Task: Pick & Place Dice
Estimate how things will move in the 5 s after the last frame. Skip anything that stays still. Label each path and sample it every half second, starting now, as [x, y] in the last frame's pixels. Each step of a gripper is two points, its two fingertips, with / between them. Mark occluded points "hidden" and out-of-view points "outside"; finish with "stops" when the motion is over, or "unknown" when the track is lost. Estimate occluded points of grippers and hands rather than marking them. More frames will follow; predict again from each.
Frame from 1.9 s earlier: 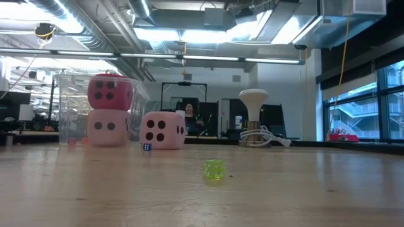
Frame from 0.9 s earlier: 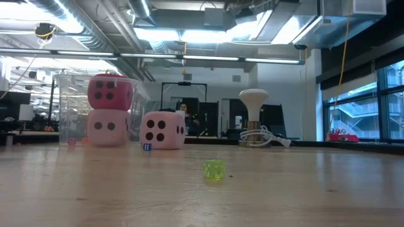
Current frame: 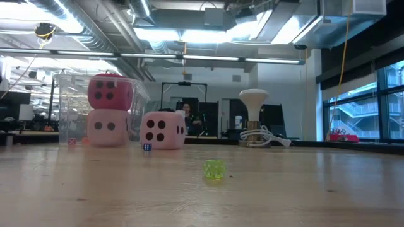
small light blue die: hidden [97, 51] [90, 73] [89, 88] [84, 116] [79, 138] stops
robot's left gripper: [127, 5]/[128, 3] [96, 52]/[98, 52] [90, 73]/[92, 73] [91, 85]/[92, 85] [78, 85]/[80, 86] [81, 79]/[84, 81] [123, 31]/[131, 25] [135, 43]/[141, 39] [139, 87]/[147, 86] [142, 125]/[152, 124] [138, 132]/[160, 130]

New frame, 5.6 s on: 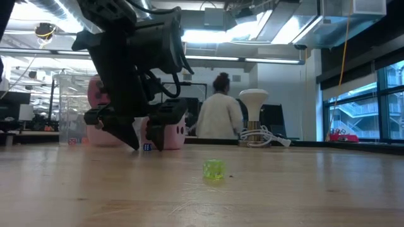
small dark blue die: [147, 147] [149, 147] [151, 148] [152, 120] [152, 93] [131, 55] [105, 26] [94, 52] [90, 75] [88, 86] [79, 120]
robot's left gripper: [140, 149]/[161, 150] [143, 151]/[158, 152] [147, 157]/[149, 157] [150, 152]/[151, 152] [159, 99]/[159, 98] [147, 27]/[148, 27] [105, 24]/[105, 24] [86, 55]/[87, 55] [90, 78]/[90, 78] [91, 88]/[91, 88] [89, 88]/[91, 87]

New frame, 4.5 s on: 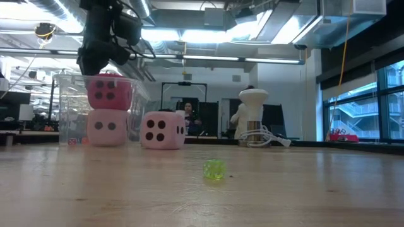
small dark blue die: [88, 86] [79, 120] [74, 141] stops
robot's left gripper: [91, 88]/[91, 88] [89, 88]/[91, 87] [88, 86]/[90, 85] [95, 64]/[98, 63] [143, 44]/[144, 40] [168, 66]/[163, 61] [174, 85]/[170, 87] [174, 89]/[170, 91] [167, 110]/[162, 116] [167, 117]/[163, 123] [160, 137]/[155, 145]

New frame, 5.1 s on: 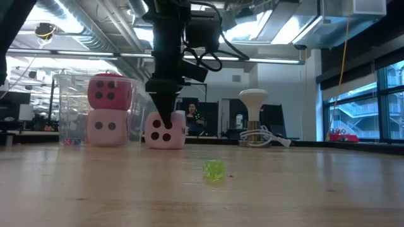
large light pink die: [165, 131] [165, 131] [157, 127] [158, 112] [170, 69] [138, 59] [125, 67] [128, 86] [129, 94] stops
robot's left gripper: [157, 138]/[153, 145] [153, 142]/[152, 144] [155, 116]/[155, 117] [159, 89]/[159, 89] [164, 50]/[164, 50] [135, 27]/[135, 27] [120, 51]/[120, 51] [128, 72]/[128, 72] [123, 83]/[123, 83] [118, 83]/[118, 83] [116, 83]/[116, 83]

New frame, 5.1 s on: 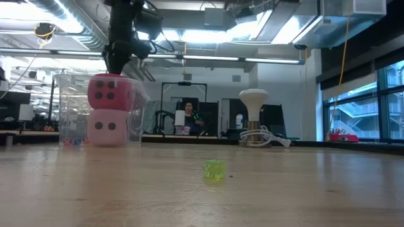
robot's left gripper: [114, 82]/[115, 82] [103, 80]/[105, 80] [116, 46]/[122, 43] outside outside outside outside [187, 16]/outside [187, 40]/[190, 25] [160, 9]/outside [110, 28]/[108, 20]
robot's right gripper: outside outside outside outside outside outside outside outside/[305, 2] outside/[301, 5] outside [252, 28]/[237, 51]

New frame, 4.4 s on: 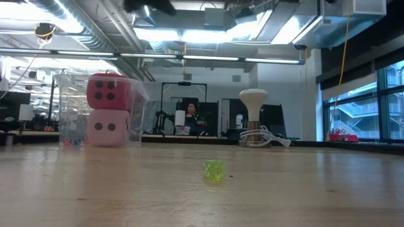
small translucent green die: [214, 169] [214, 169] [214, 169] [214, 169] [214, 169] [213, 168] [211, 168] [208, 143] [202, 40] hidden hidden
robot's left gripper: [174, 12]/outside [117, 23]/[115, 14] [106, 26]/[104, 18] [106, 22]/[104, 13] [106, 22]/[104, 14] [107, 22]/[105, 14] [107, 22]/[105, 14] [108, 22]/[106, 15] [111, 22]/[109, 16] [142, 18]/[141, 13] outside
robot's right gripper: outside [253, 18]/[243, 41] [267, 48]/[233, 66] [229, 117]/[203, 117] [217, 156]/[195, 150] [220, 172]/[197, 165] [212, 172]/[207, 170] [214, 161]/[210, 161] [193, 41]/[192, 49] outside outside

